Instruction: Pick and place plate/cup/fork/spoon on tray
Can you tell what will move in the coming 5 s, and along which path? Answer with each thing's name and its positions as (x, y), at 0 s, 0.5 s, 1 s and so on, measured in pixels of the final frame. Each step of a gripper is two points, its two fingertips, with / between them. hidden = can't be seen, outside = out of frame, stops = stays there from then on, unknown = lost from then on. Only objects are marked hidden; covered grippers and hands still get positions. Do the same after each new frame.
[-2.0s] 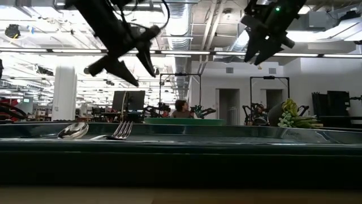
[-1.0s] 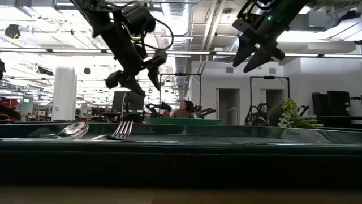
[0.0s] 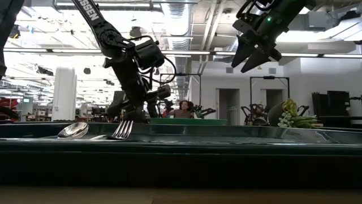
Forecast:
green plate: (188, 122) (199, 114) (231, 46) (263, 88) (282, 116) (280, 121) (276, 123) (273, 124) stops
robot's left gripper: (150, 124)/(155, 123) (161, 114)/(161, 114) (184, 74)/(184, 74) (184, 80)/(184, 80) (199, 103)/(199, 103) (196, 107)/(202, 105) (188, 113)/(210, 104) (166, 82)/(184, 73) outside outside outside
robot's right gripper: (231, 66)/(242, 72) (233, 58)/(243, 65) (255, 19)/(263, 30) (261, 18)/(269, 30) (260, 22)/(268, 33) (261, 23)/(269, 34) (261, 24)/(269, 35) (263, 27)/(271, 37) (265, 30)/(273, 39) stops

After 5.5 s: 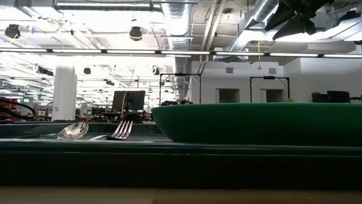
light blue cup: hidden hidden (88, 38) (166, 60) (215, 77) (218, 86) (221, 95) (211, 104) (207, 104) stops
robot's left gripper: outside outside (83, 35)/(84, 35) (163, 62)/(163, 62) (208, 70)/(208, 70) (209, 86)/(209, 86) (207, 86)/(207, 86) (199, 89)/(199, 89) (196, 91)/(196, 91) (195, 92)/(198, 91) (200, 84)/(207, 81)
robot's right gripper: (265, 30)/(273, 39) (265, 30)/(273, 39) (263, 37)/(272, 46) (267, 50)/(277, 55) (274, 56)/(284, 60) stops

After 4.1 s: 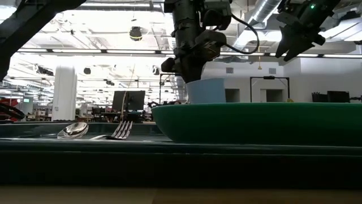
robot's left gripper: (195, 92)/(195, 92) (196, 92)/(200, 91) (201, 76)/(208, 71) outside outside (74, 46)/(77, 35) (65, 41)/(65, 27) outside outside outside outside
robot's right gripper: (276, 57)/(285, 61) (276, 57)/(285, 61) (274, 51)/(283, 56) (293, 5)/(298, 15) (300, 14)/(299, 30) (296, 11)/(294, 28) (297, 25)/(296, 40) outside/(292, 3) (294, 4)/(283, 23) (291, 32)/(279, 48) (283, 56)/(275, 66)

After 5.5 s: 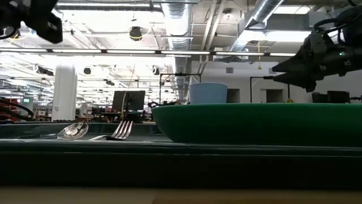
robot's left gripper: outside (68, 20)/(52, 8) (78, 28)/(65, 18) (75, 20)/(60, 9) (74, 27)/(58, 18) (88, 43)/(79, 34) stops
robot's right gripper: (272, 72)/(274, 82) (272, 70)/(275, 80) (272, 68)/(275, 78) (278, 36)/(278, 49) (276, 56)/(277, 65) stops

